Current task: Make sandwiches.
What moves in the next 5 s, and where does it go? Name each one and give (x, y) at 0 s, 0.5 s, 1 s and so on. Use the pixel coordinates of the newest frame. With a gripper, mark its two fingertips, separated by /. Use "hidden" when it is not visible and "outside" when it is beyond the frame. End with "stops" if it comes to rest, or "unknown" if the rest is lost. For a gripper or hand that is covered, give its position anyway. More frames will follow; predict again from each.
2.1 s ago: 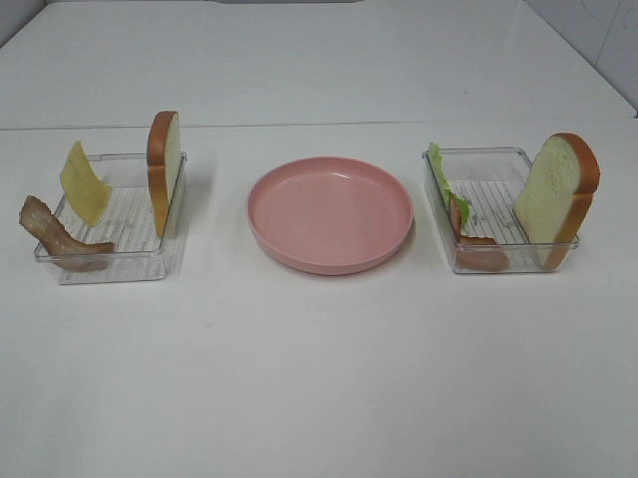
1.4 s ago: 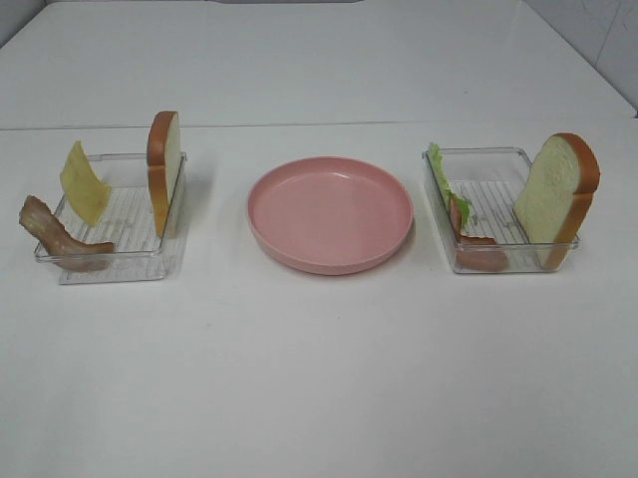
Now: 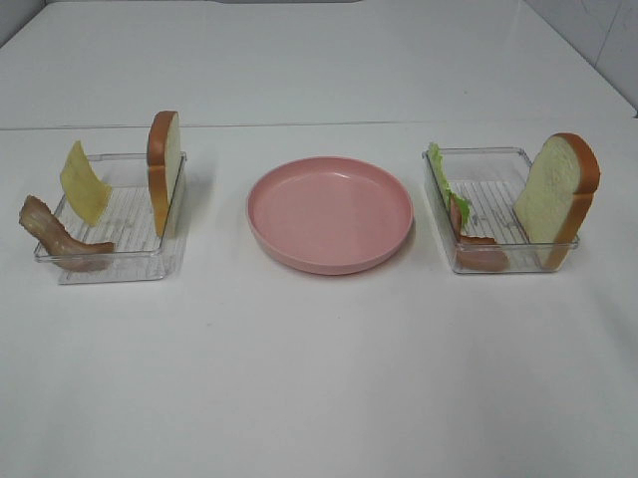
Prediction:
white bread slice: (556, 201) (556, 201) (556, 201) (556, 201) (559, 203) (566, 196) (575, 145) (478, 105) (343, 124) (318, 160) (315, 189)
black robot gripper: outside (580, 161)/(636, 159) (562, 154)/(636, 152) (540, 174)/(629, 171) (549, 192)/(605, 190) (563, 184)/(597, 182) (574, 134)/(604, 129) (480, 94)/(510, 90) (346, 110)/(373, 111) (320, 146)/(345, 151) (317, 178)/(339, 184)

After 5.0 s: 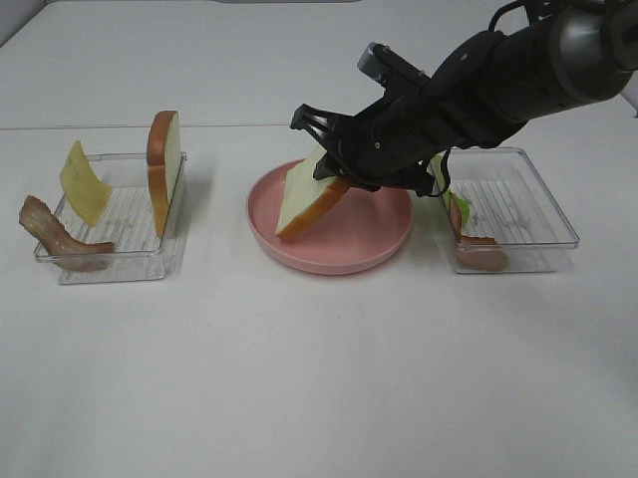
white bread slice: (315, 189) (318, 195) (321, 200) (318, 199) (315, 198) (320, 200) (336, 211) stops
black robot gripper: (317, 178)/(339, 184) (320, 181)/(343, 189) (304, 178)/(363, 193) (306, 190)/(347, 195) (309, 198)/(335, 193) (319, 173)/(354, 160) (349, 127)/(408, 104) (400, 99)/(463, 71) (417, 130)/(478, 108) (409, 180)/(465, 158) (413, 186)/(453, 171)

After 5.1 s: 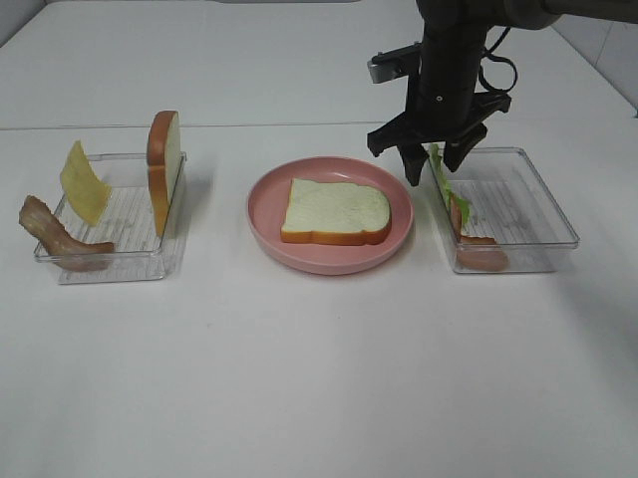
green lettuce leaf: (448, 187) (450, 188) (437, 124) (379, 109) (317, 123) (281, 185) (309, 195) (325, 199) (330, 203) stops
black robot gripper: (414, 185)/(452, 171) (436, 177)/(448, 169) (438, 110)/(448, 103) (384, 95)/(394, 88) (322, 109)/(332, 102) (284, 169)/(296, 161) (317, 176)/(327, 167) (316, 180)/(348, 160) (329, 159)/(387, 127) (366, 108)/(441, 72) (389, 122)/(471, 87)

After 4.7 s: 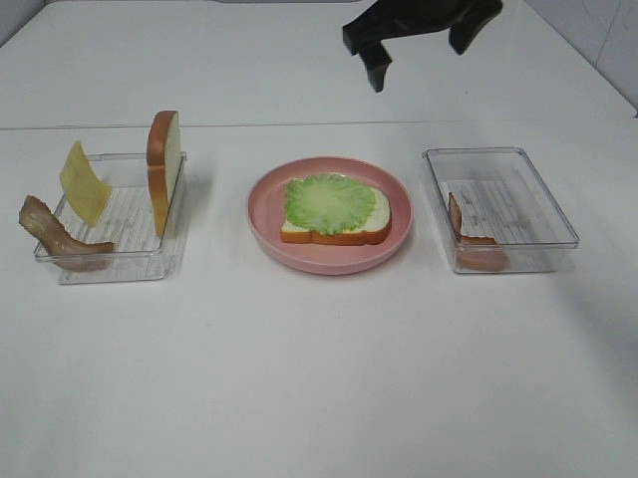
bacon strip: (474, 239) (474, 239) (474, 239) (474, 239) (474, 239) (474, 239) (475, 240) (468, 220) (438, 173) (362, 151) (314, 170)
black robot gripper: (378, 92)/(460, 54) (394, 137)/(477, 104) (411, 183)/(494, 155) (425, 221)/(505, 198) (431, 228)/(489, 212) (439, 233)/(473, 223) (448, 230)/(463, 220) (456, 202)/(467, 193) (432, 155)/(443, 145) (360, 133)/(370, 125) (316, 152)/(325, 145)

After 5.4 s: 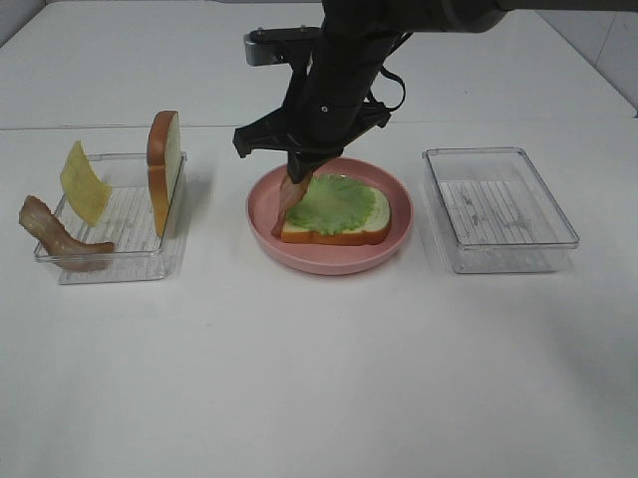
bacon strip: (291, 199) (310, 203) (315, 201) (321, 202) (327, 205) stops
black robot gripper: (295, 182)/(304, 175) (335, 189)/(344, 182) (341, 186)/(349, 178) (353, 176)/(392, 148) (365, 166)/(440, 115) (483, 179)/(533, 145) (601, 192)/(626, 175) outside outside outside outside

